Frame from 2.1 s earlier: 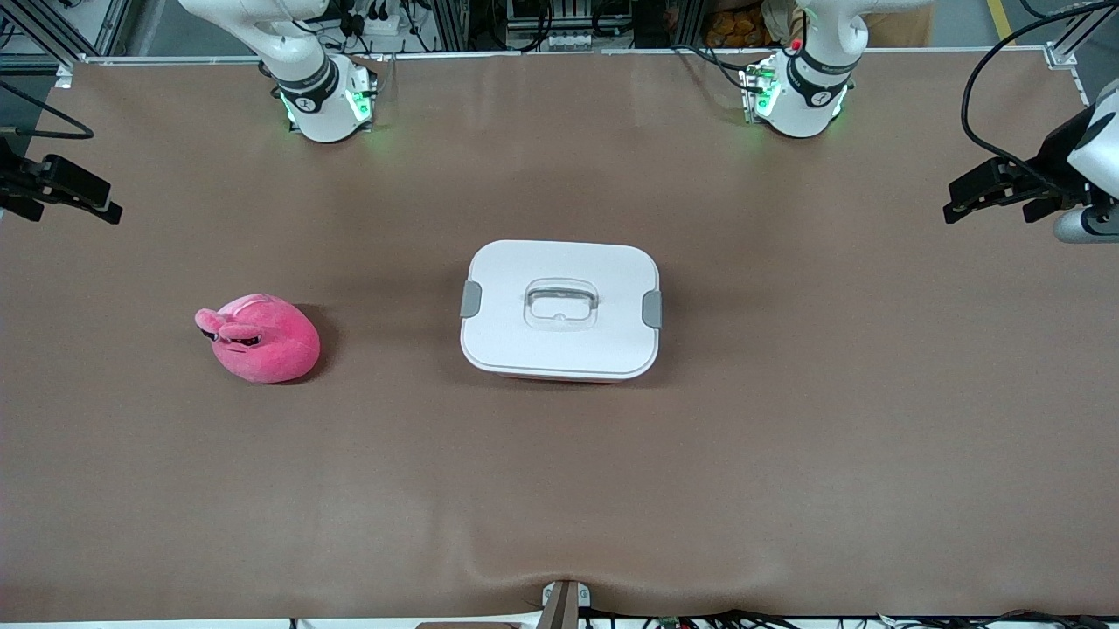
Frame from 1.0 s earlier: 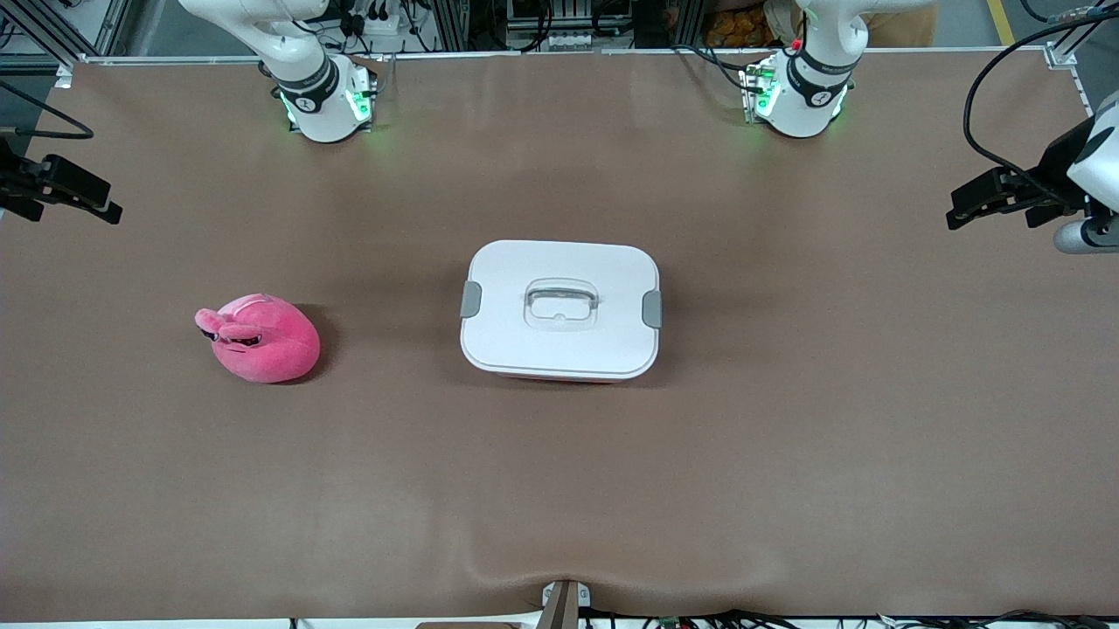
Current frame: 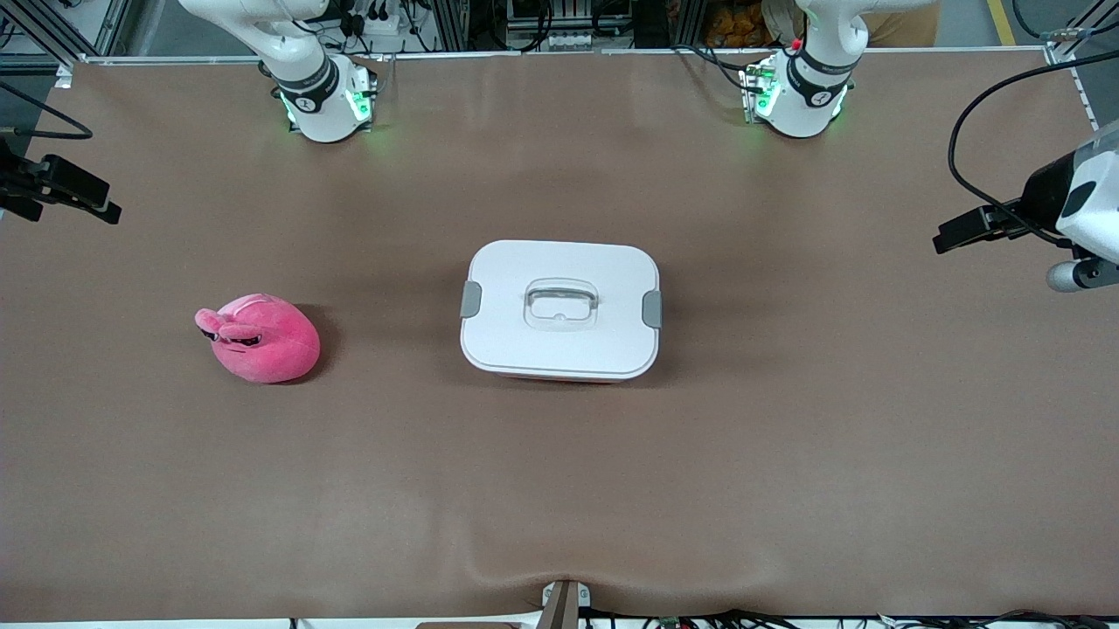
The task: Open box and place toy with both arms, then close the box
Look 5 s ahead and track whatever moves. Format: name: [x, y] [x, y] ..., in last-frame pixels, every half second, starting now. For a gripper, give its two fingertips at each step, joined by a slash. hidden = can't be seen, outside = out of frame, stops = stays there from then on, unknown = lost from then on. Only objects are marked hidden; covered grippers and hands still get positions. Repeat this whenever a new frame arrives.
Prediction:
robot's left gripper: [938, 247]/[1003, 233] [902, 267]/[957, 239] [876, 285]/[923, 246] [839, 297]/[875, 249] [788, 309]/[814, 254] [746, 323]/[762, 265] [705, 329]/[712, 271] [664, 335]/[665, 278] [635, 339]/[632, 284] [604, 333]/[599, 281] [572, 327]/[569, 276]
robot's right gripper: [43, 214]/[116, 217] [40, 214]/[112, 218] [34, 241]/[106, 245] [88, 312]/[156, 313] [142, 379]/[207, 378] [173, 427]/[236, 424] [186, 421]/[248, 406] [174, 371]/[232, 344] [172, 357]/[214, 309] [212, 342]/[236, 289] [224, 342]/[243, 290]

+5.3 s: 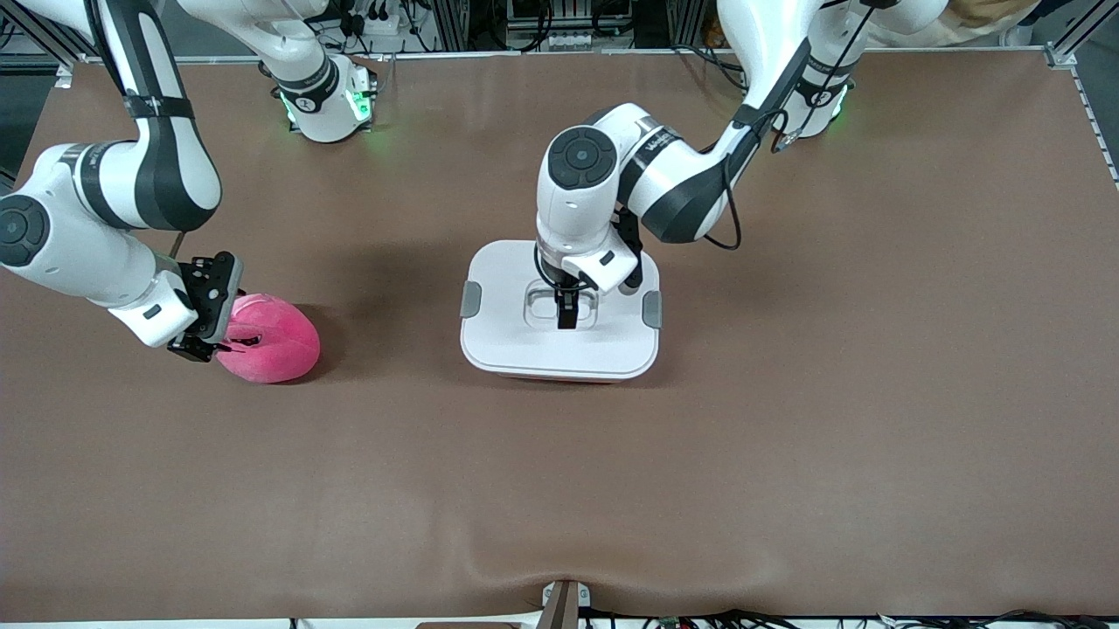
robot's left gripper: [563, 320]/[561, 270] [558, 316]/[557, 268] [559, 317]/[558, 269] [559, 315]/[557, 273] [559, 311]/[557, 277] [559, 310]/[557, 279] [558, 306]/[557, 284] [558, 302]/[556, 287] stops
robot's right gripper: [224, 347]/[238, 295] [228, 343]/[240, 294] [240, 350]/[248, 301] [244, 342]/[249, 316] [242, 340]/[243, 333] [223, 346]/[224, 339] [212, 341]/[215, 334] [222, 337]/[225, 330] stops

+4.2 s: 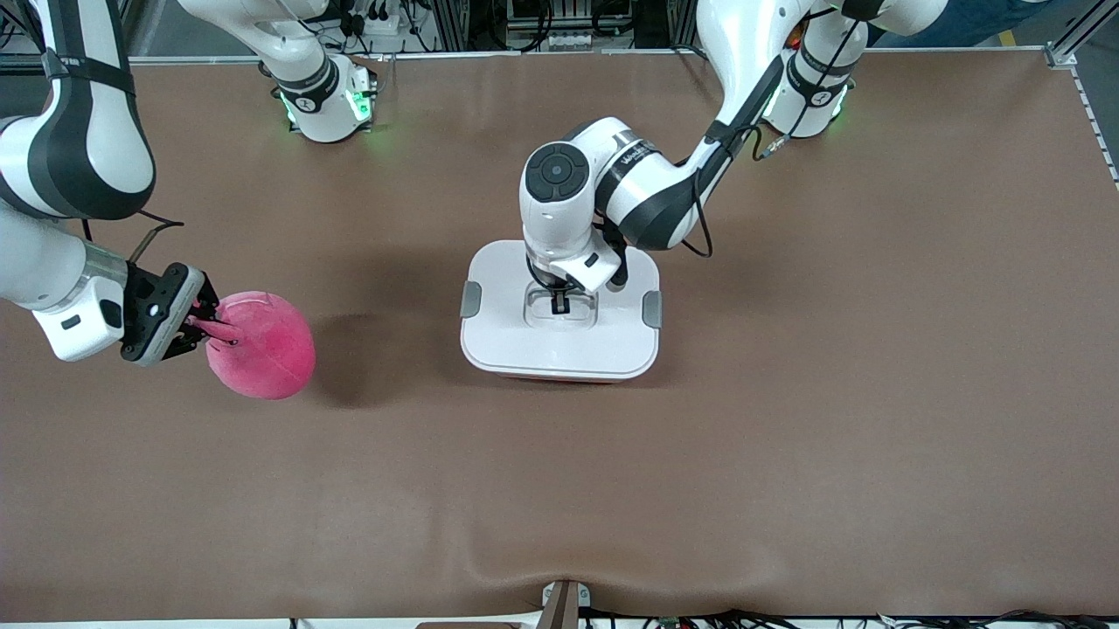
pink plush toy: [259, 344] [261, 346] [262, 348] [269, 337] [277, 332] [290, 323] [298, 319] [345, 310] [414, 298] [479, 286] [507, 276]
white box lid with handle: [561, 309] [561, 307] [561, 304] [561, 304] [561, 304] [560, 299] [562, 293] [598, 305] [672, 337] [744, 368] [802, 383]
robot's left gripper: [557, 300]/[556, 290] [557, 298]/[556, 293] [556, 297]/[556, 293] [556, 297]/[556, 293] [555, 297]/[555, 293] [554, 296]/[553, 292] [556, 285]/[556, 281] [567, 288]/[567, 284] [639, 325]/[640, 321] [743, 364]/[743, 360] [812, 378]/[812, 374]
robot's right gripper: [223, 336]/[227, 328] [220, 337]/[225, 329] [225, 339]/[230, 331] [232, 330]/[238, 323] [242, 324]/[248, 318] [251, 316]/[258, 310] [261, 312]/[267, 307] [298, 303]/[305, 298] [360, 284]/[366, 279] [460, 273]/[466, 268] [492, 266]/[498, 261]

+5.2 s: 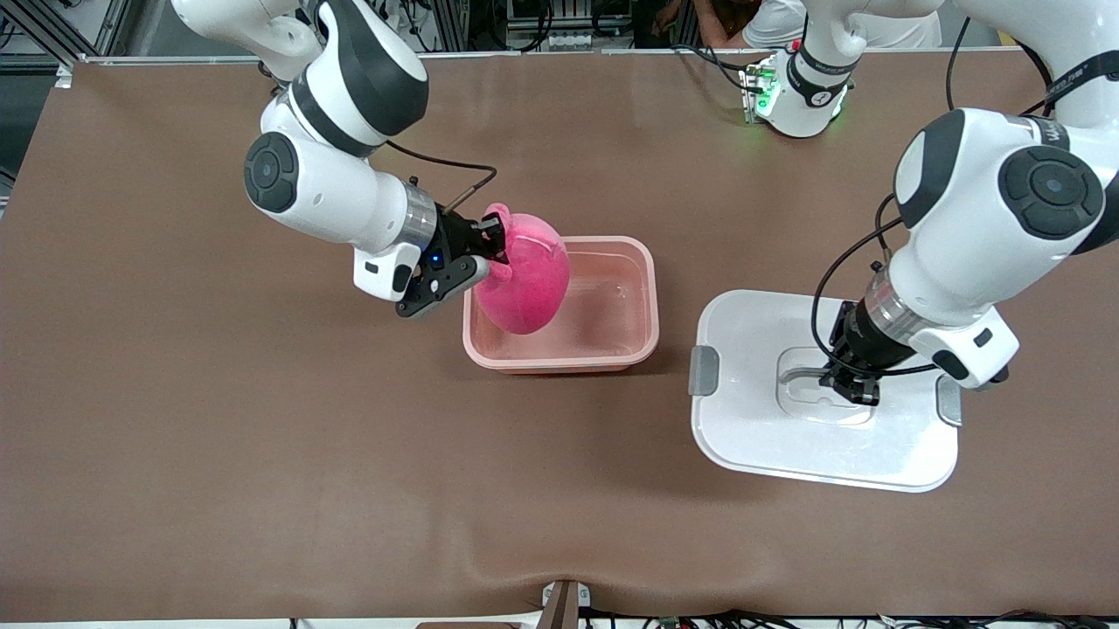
pink plush toy: [519, 271] [521, 285] [523, 299] [523, 312] [530, 315] [549, 317] stops
white box lid with handle: [825, 390] [848, 399] [868, 407] stops
robot's left gripper: [826, 383]/[826, 379] [862, 397]/[862, 392] [869, 401]/[868, 396] [877, 402]/[876, 397] stops
robot's right gripper: [498, 263]/[505, 259] [504, 284]/[511, 281] [506, 292]/[512, 289] [508, 314]/[514, 312] [517, 316]/[523, 315] [565, 318]/[571, 316] [572, 321]/[578, 318] [583, 325]/[588, 321] [576, 330]/[604, 310] [570, 338]/[607, 309] [586, 349]/[625, 317]

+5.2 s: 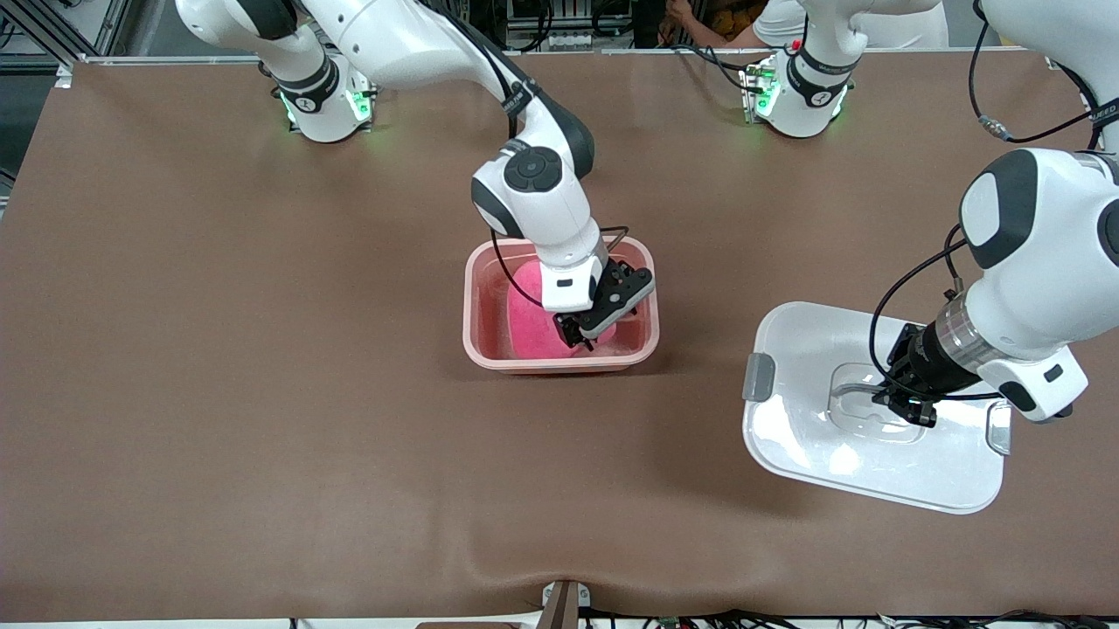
white box lid with handle: [876, 407] [876, 409] [868, 407] [822, 396] [753, 379] [693, 366] [663, 354] [632, 345] [605, 335] [589, 324] [573, 314]
robot's left gripper: [879, 401]/[879, 396] [879, 402]/[879, 397] [872, 401]/[872, 396] [825, 392]/[825, 387] [755, 374]/[755, 369] [692, 360]/[692, 356] [661, 348]/[661, 344] [623, 338]/[622, 334] [596, 325]/[596, 321] [581, 316]/[581, 312] [569, 309]/[568, 306]
robot's right gripper: [590, 347]/[630, 314] [472, 357]/[527, 328] [313, 355]/[376, 336] [231, 331]/[295, 321] [198, 318]/[260, 312] [119, 276]/[186, 275] [72, 255]/[135, 259] [51, 232]/[115, 236] [64, 233]/[132, 235] stops

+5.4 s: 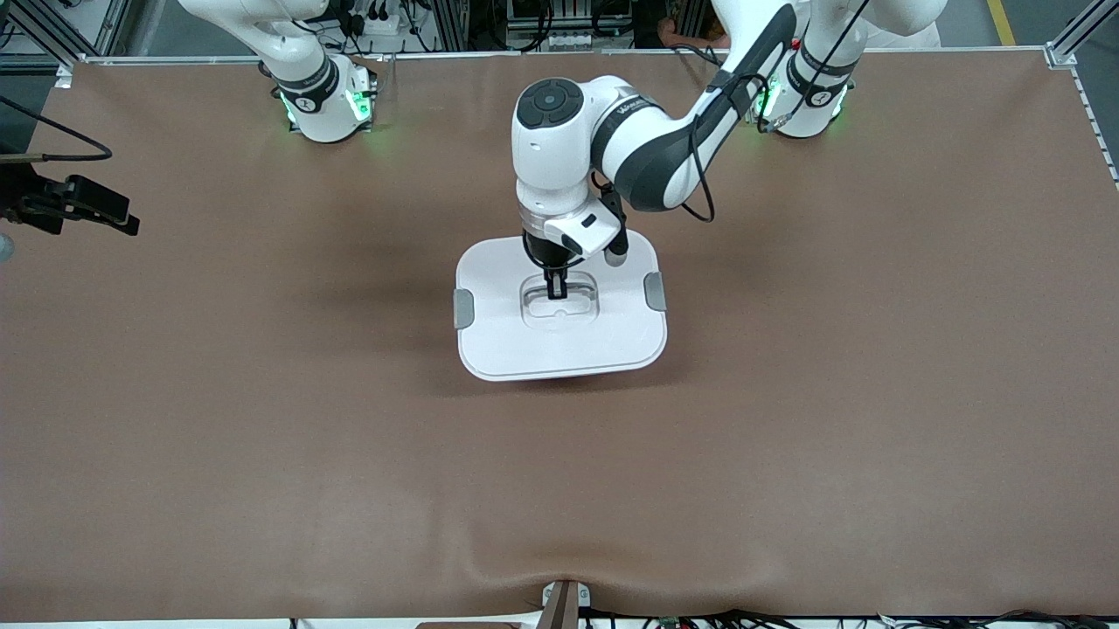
robot's left gripper: [554, 297]/[554, 293] [561, 291]/[561, 288] [561, 291]/[561, 287] [557, 289]/[556, 286] [557, 292]/[557, 289] [556, 294]/[556, 291] [556, 294]/[556, 291] [556, 294]/[556, 291] [559, 303]/[558, 282] [560, 307]/[557, 266] [595, 307]/[594, 263]
robot's right gripper: [64, 227]/[134, 228] [63, 227]/[134, 227] [63, 227]/[134, 227] [64, 227]/[135, 227] [62, 228]/[133, 227] [57, 231]/[128, 232] [47, 237]/[120, 237] [15, 242]/[89, 245] [22, 227]/[94, 231] [20, 220]/[90, 225] [68, 252]/[135, 253]

